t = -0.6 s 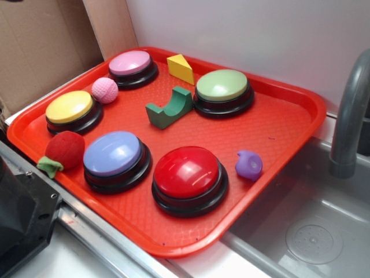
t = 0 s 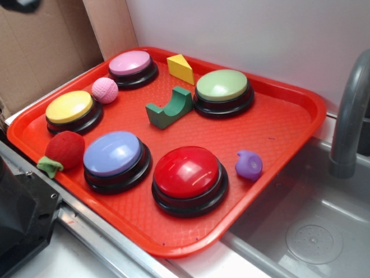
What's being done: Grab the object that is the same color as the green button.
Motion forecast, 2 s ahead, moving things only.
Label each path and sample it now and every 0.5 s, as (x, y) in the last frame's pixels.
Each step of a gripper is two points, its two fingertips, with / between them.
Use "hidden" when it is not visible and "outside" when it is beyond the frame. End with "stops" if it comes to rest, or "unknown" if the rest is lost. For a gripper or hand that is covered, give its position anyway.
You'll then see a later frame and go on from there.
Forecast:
robot's right gripper: (5, 6)/(36, 13) (76, 51)/(114, 62) (130, 89)/(165, 102) (148, 110)/(180, 124) (152, 116)/(176, 126)

